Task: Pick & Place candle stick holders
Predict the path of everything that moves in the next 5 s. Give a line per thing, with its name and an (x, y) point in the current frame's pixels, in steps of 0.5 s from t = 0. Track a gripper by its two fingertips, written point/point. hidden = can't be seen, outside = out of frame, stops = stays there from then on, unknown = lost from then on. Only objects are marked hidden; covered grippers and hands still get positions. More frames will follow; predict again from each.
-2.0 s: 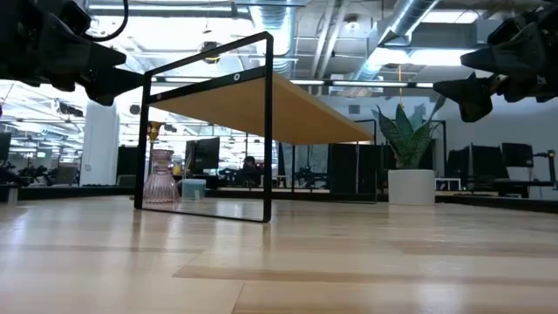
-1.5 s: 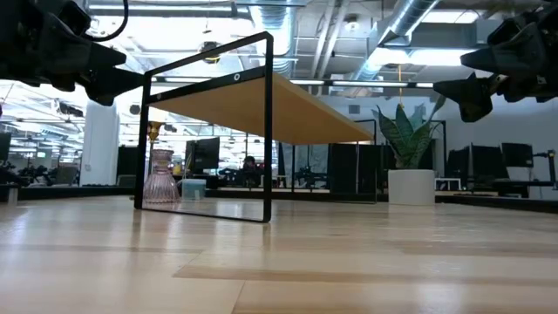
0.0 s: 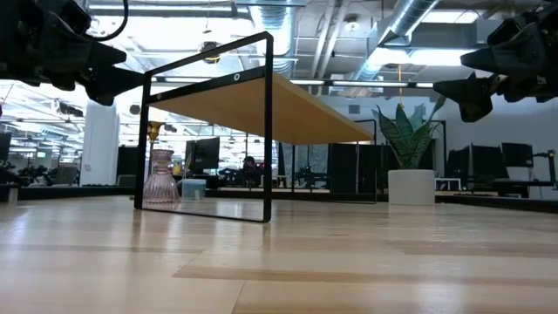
robot's left gripper: (148, 82)/(126, 62) (148, 77)/(129, 44) (152, 48)/(135, 11) outside outside outside outside outside outside (173, 41)/(190, 24) (151, 93)/(173, 91)
robot's right gripper: (458, 63)/(434, 87) (458, 63)/(434, 87) (458, 62)/(434, 86) (458, 48)/(433, 74) outside/(445, 15) outside outside outside outside outside outside

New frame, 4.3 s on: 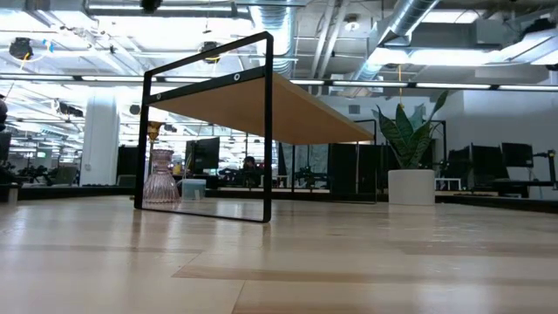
robot's left gripper: (195, 7)/outside (148, 78)/(170, 74) (152, 106)/(175, 106) (147, 113)/(170, 108) (144, 131)/(167, 128) (144, 136)/(166, 128) (143, 137)/(164, 119) (152, 129)/(170, 123) (154, 150)/(174, 145) (154, 151)/(174, 147) (160, 154)/(181, 148)

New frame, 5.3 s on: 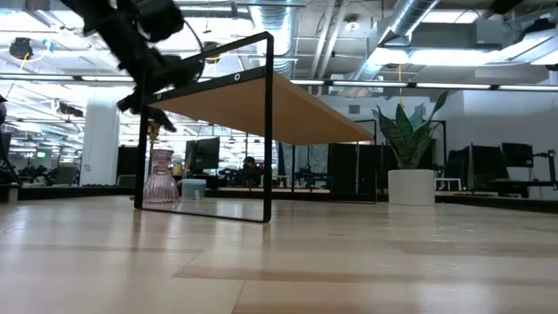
light blue candle holder: (194, 189) (194, 189) (194, 189) (194, 189) (194, 189) (194, 189) (194, 189) (195, 189) (198, 178) (203, 159) hidden
robot's left gripper: (178, 126)/(199, 117) (191, 121)/(211, 116) (196, 142)/(216, 140) (193, 161)/(212, 161) (193, 161)/(210, 161) (190, 170)/(208, 170) (187, 182)/(205, 184) (187, 190)/(203, 192) (187, 190)/(201, 192) (195, 164)/(209, 164) (207, 116)/(222, 109)

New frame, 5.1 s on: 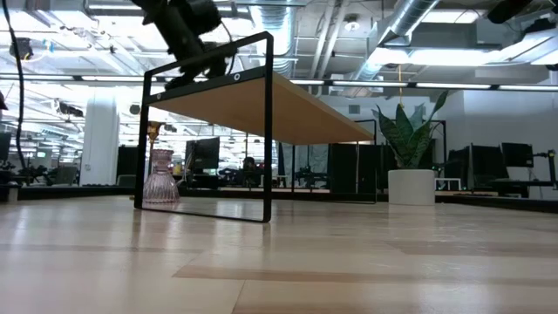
robot's left gripper: (215, 107)/(229, 99) (255, 77)/(268, 61) (282, 85)/(295, 68) (271, 74)/(284, 62) (257, 87)/(270, 79) (279, 91)/(292, 85) (277, 112)/(290, 108) (275, 120)/(288, 116) (275, 121)/(290, 116) (276, 117)/(290, 112) (249, 38)/(259, 30)

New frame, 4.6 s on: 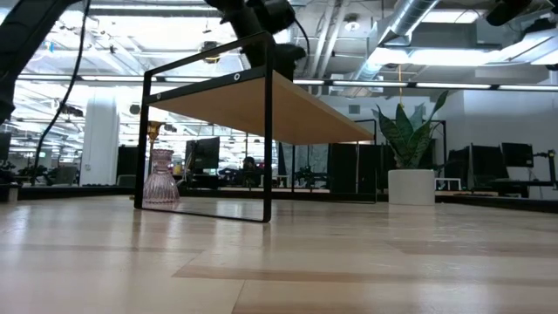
robot's left gripper: (274, 106)/(289, 100) (232, 32)/(240, 27) (199, 70)/(204, 68) (199, 87)/(218, 78) outside outside outside outside outside stops

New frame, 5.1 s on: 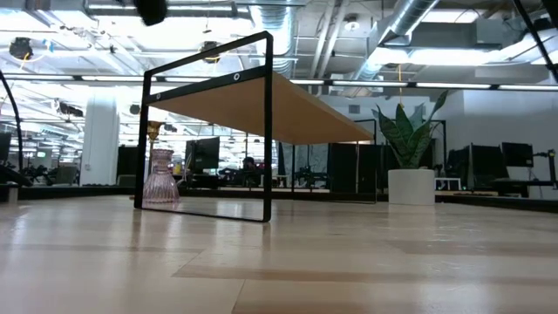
robot's right gripper: outside outside outside outside outside outside outside outside outside/(465, 25) (471, 21)/(461, 57) (470, 52)/(461, 85)

